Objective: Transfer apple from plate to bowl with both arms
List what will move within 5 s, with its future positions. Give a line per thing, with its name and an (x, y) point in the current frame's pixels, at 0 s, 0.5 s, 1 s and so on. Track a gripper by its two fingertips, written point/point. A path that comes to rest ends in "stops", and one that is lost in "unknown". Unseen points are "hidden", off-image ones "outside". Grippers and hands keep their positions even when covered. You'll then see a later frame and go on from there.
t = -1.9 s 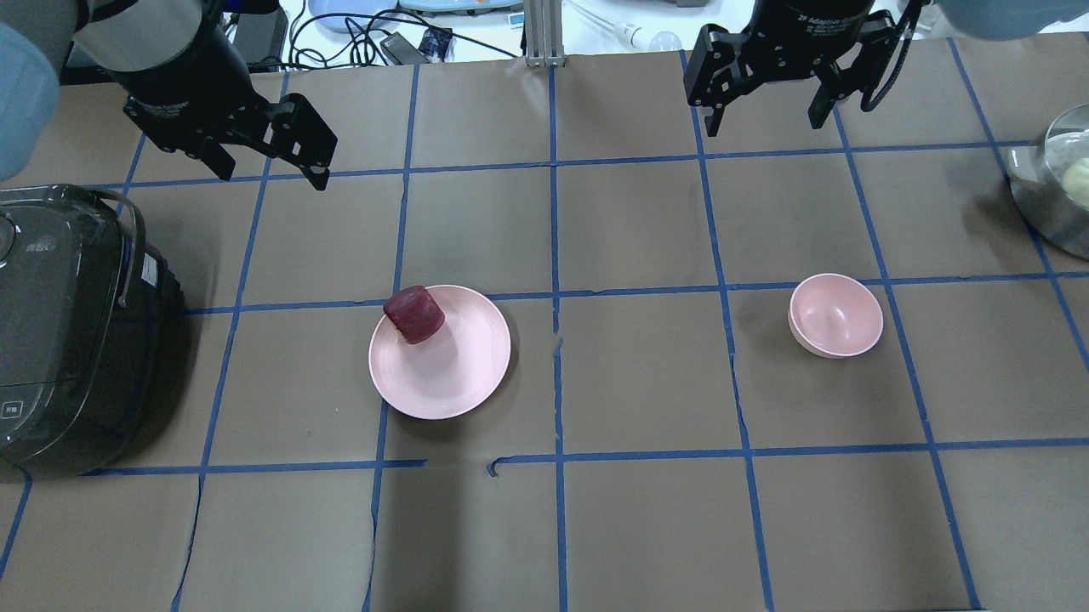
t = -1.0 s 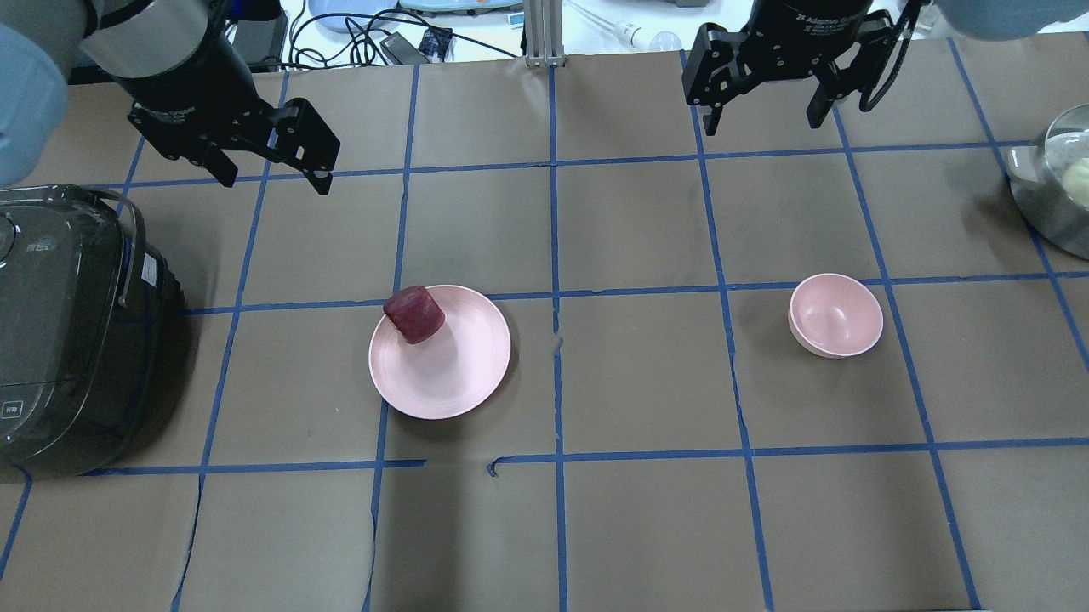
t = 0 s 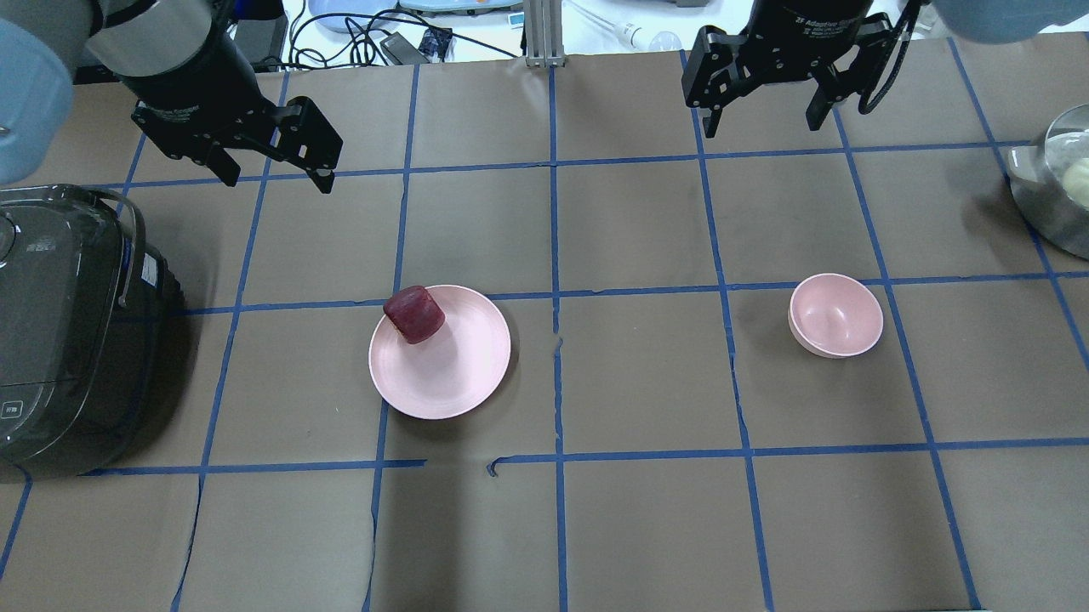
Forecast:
robot's left gripper: (240, 181)/(327, 186) (240, 180)/(327, 185) (240, 181)/(328, 183) (242, 181)/(329, 184) (242, 182)/(329, 184) (246, 180)/(332, 180) (286, 194)/(364, 182) (340, 238)/(406, 209) (369, 288)/(427, 255) (385, 314)/(439, 281) (391, 326)/(445, 297)
robot's right gripper: (712, 129)/(806, 124) (711, 130)/(806, 124) (712, 130)/(807, 124) (713, 131)/(807, 125) (713, 131)/(808, 125) (713, 131)/(807, 125) (713, 131)/(808, 126) (712, 132)/(807, 127) (747, 125)/(841, 121) (871, 162)/(955, 159) (864, 249)/(935, 247)

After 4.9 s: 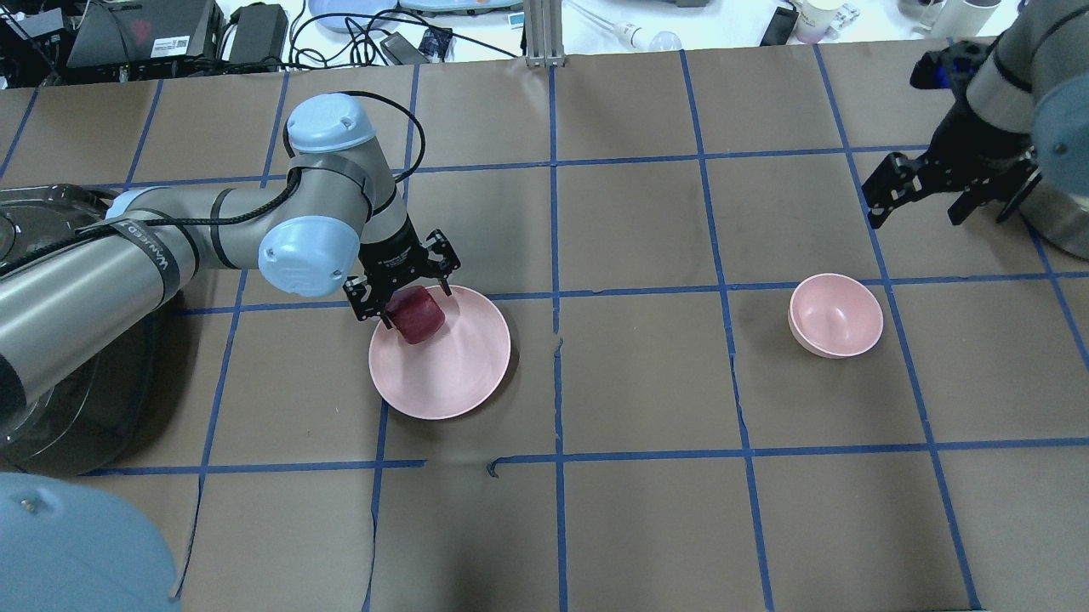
dark red apple: (413, 315) (418, 307) (416, 283) (429, 266) (443, 251) (465, 253) (484, 258) (498, 258) (543, 260) (599, 275) (642, 296)
small pink bowl: (835, 316) (835, 316) (833, 315) (798, 302) (752, 291) (655, 308) (652, 325) stops
robot's left gripper: (391, 323)/(444, 292) (398, 322)/(442, 303) (398, 291)/(441, 279) (406, 276)/(451, 267) (425, 255)/(471, 249) (444, 254)/(492, 253) (465, 260)/(513, 260) (474, 259)/(522, 259) (517, 259)/(565, 254) (583, 270)/(629, 258) (622, 301)/(668, 289)
robot's right gripper: (874, 221)/(949, 219) (842, 300)/(905, 298) (853, 309)/(879, 308) (863, 306)/(867, 306) (790, 291)/(793, 291) (695, 308)/(699, 308) (685, 320)/(692, 320) (684, 261)/(741, 264) (718, 152)/(804, 153) (729, 104)/(825, 105) (725, 96)/(821, 97)

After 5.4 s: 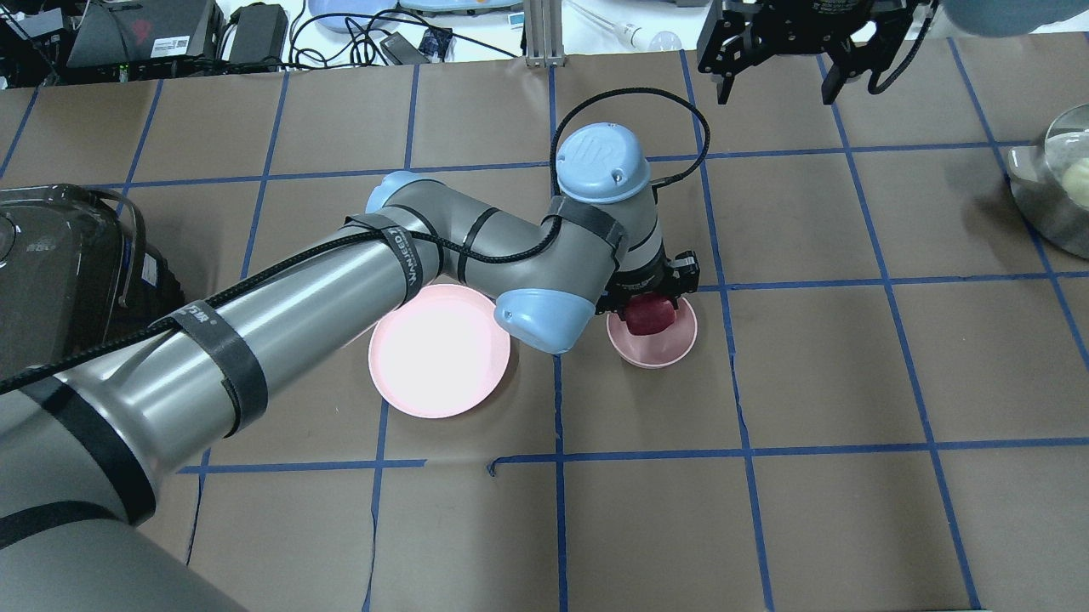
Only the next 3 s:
robot's left gripper: (626, 314)/(671, 303) (618, 318)/(682, 304) (563, 269)/(632, 257) (428, 206)/(503, 202) (287, 175)/(373, 170) (243, 179)/(335, 178) (248, 182)/(340, 179)

